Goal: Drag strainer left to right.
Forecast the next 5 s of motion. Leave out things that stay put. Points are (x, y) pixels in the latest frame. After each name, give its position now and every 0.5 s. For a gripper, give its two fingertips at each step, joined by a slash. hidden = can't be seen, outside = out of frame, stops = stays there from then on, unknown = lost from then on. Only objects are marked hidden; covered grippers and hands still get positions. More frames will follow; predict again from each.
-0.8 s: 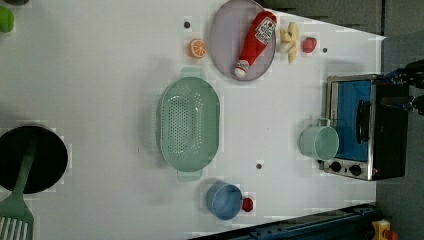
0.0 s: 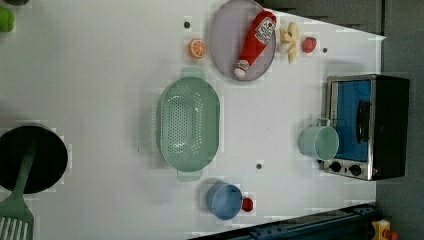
green oval strainer: (189, 124) (189, 124) (189, 124) (189, 124) (189, 124) (189, 124) (192, 124) (204, 125) (221, 128) (243, 130) (262, 129)
black robot gripper: outside (238, 131)/(266, 157) (200, 129)/(219, 161) (180, 123)/(191, 155) (177, 119)/(184, 151) (183, 118)/(189, 149) (197, 112)/(201, 143) (211, 113)/(214, 142) (225, 117)/(227, 146) (246, 117)/(249, 145) (263, 118)/(265, 143)

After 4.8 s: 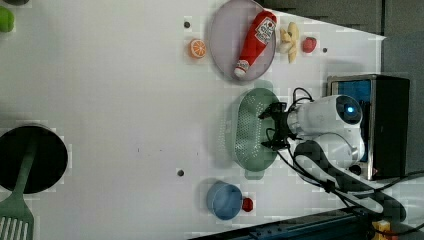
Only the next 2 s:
green oval strainer: (257, 129) (268, 130) (280, 130) (286, 130) (286, 130)
black robot gripper: (258, 117)/(261, 143) (269, 118)/(272, 143) (280, 118)/(283, 144) (302, 120)/(307, 147) (339, 121)/(349, 153)

